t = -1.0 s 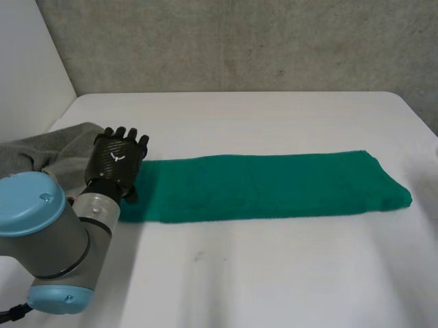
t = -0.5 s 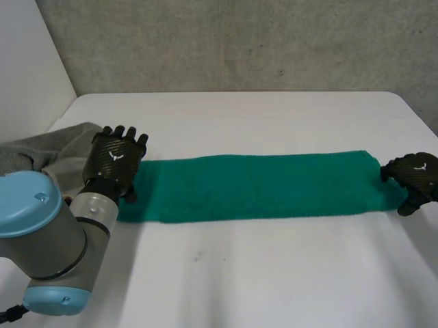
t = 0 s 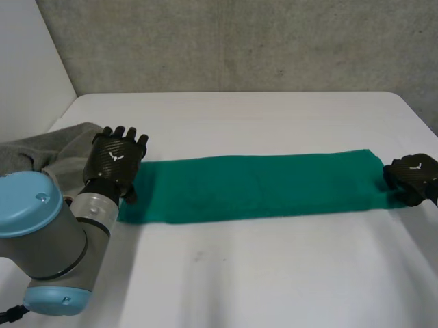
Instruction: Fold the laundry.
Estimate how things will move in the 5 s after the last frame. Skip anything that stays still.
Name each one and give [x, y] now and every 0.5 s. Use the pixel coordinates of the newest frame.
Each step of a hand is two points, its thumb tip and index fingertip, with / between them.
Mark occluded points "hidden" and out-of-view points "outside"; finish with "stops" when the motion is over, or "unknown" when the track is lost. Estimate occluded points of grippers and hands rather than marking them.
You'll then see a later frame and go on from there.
green towel: [266, 187] [330, 197] [273, 197] [271, 197] [269, 198] [246, 200] [240, 200] [240, 200] [240, 200] [240, 200] [252, 194]
left robot hand: [131, 202]/[144, 136] [131, 202]/[144, 136] [129, 202]/[142, 136] [163, 191]/[182, 123] [185, 195]/[201, 128] [175, 175]/[188, 108] [204, 217]/[214, 158] [217, 179]/[241, 112] [225, 171]/[266, 98] [222, 176]/[260, 105] [218, 181]/[255, 111]
right robot hand: [397, 198]/[390, 187] outside [209, 193]/[193, 178] [311, 195]/[288, 142] [326, 185]/[315, 156] [256, 206]/[231, 157] [262, 221]/[244, 171] [292, 207]/[279, 151] [284, 241]/[268, 183] [277, 239]/[268, 193] [282, 219]/[277, 188]

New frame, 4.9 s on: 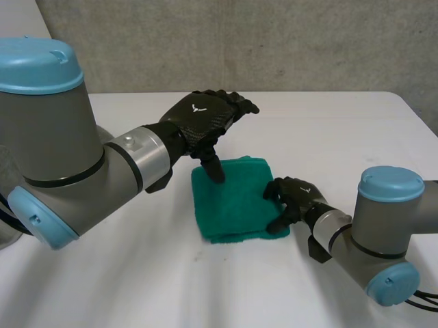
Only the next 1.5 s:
green towel: [240, 200] [301, 170] [368, 152] [415, 150]
left robot hand: [220, 180]/[257, 111] [209, 181]/[244, 113] [203, 181]/[235, 114] [203, 180]/[234, 114]
right robot hand: [269, 230]/[265, 197] [332, 173]/[326, 152] [370, 139]/[363, 126] outside

